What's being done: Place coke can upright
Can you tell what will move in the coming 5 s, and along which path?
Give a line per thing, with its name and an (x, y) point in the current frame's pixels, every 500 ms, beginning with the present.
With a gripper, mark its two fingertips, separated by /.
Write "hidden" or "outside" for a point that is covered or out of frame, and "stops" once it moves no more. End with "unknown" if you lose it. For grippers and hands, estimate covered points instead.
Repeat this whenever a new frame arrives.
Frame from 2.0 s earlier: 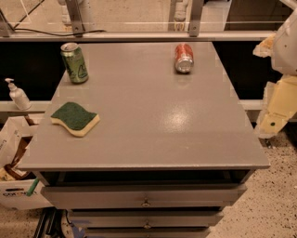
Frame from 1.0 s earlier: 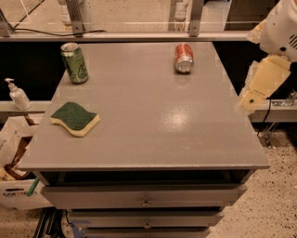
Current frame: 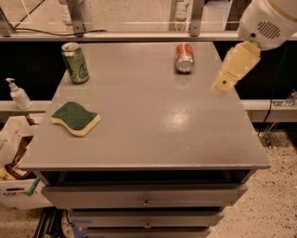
robot gripper: (215, 91)/(239, 33) (203, 79)/(233, 33) (190, 66)/(226, 34) (187, 65)/(224, 36) (179, 61)/(221, 40) (175, 55)/(220, 42) (174, 51)/(220, 41) (167, 50)/(214, 41) (162, 49)/(209, 42) (156, 49)/(204, 42) (153, 50)/(200, 45)

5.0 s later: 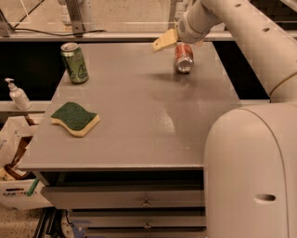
red coke can: (184, 58) (184, 58) (184, 58) (184, 58) (184, 58) (183, 59) (182, 59) (186, 46) (188, 33) (191, 27) (190, 28)
robot gripper: (153, 50)/(200, 45) (154, 51)/(200, 47) (155, 53)/(200, 49) (158, 55)/(200, 50) (161, 57)/(197, 51) (167, 60)/(192, 53) (168, 60)/(190, 53) (171, 45)/(192, 38) (172, 32)/(192, 24) (175, 27)/(193, 18) (174, 29)/(191, 19)

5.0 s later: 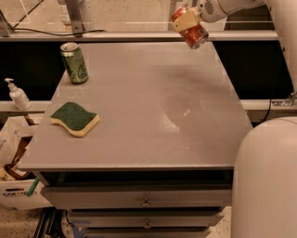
red coke can: (190, 28) (191, 26) (191, 26) (190, 26) (189, 27) (187, 27) (186, 27) (186, 29) (186, 33) (186, 39) (187, 41)
robot gripper: (174, 29)/(191, 19) (176, 28)/(191, 16) (176, 30)/(190, 13) (175, 31)/(188, 12) (174, 33)/(187, 12) (173, 32)/(186, 11) (172, 31)/(185, 10) (172, 33)/(186, 12) (173, 37)/(187, 15) (173, 41)/(188, 21) (174, 43)/(189, 23)

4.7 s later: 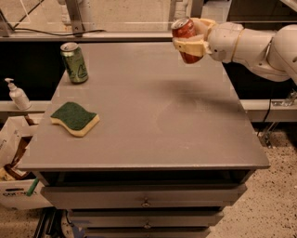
red coke can: (187, 40) (187, 41) (189, 44) (191, 48) (194, 52) (194, 56) (196, 63) (197, 68) (197, 70) (200, 72) (203, 73)
robot gripper: (174, 42)/(189, 23) (174, 43)/(189, 23) (176, 45)/(191, 26) (178, 49)/(194, 30) (181, 53)/(197, 34) (183, 57)/(198, 39) (185, 62)/(200, 46) (186, 67)/(202, 51) (187, 69)/(203, 53) (185, 76)/(210, 52) (184, 82)/(217, 52)

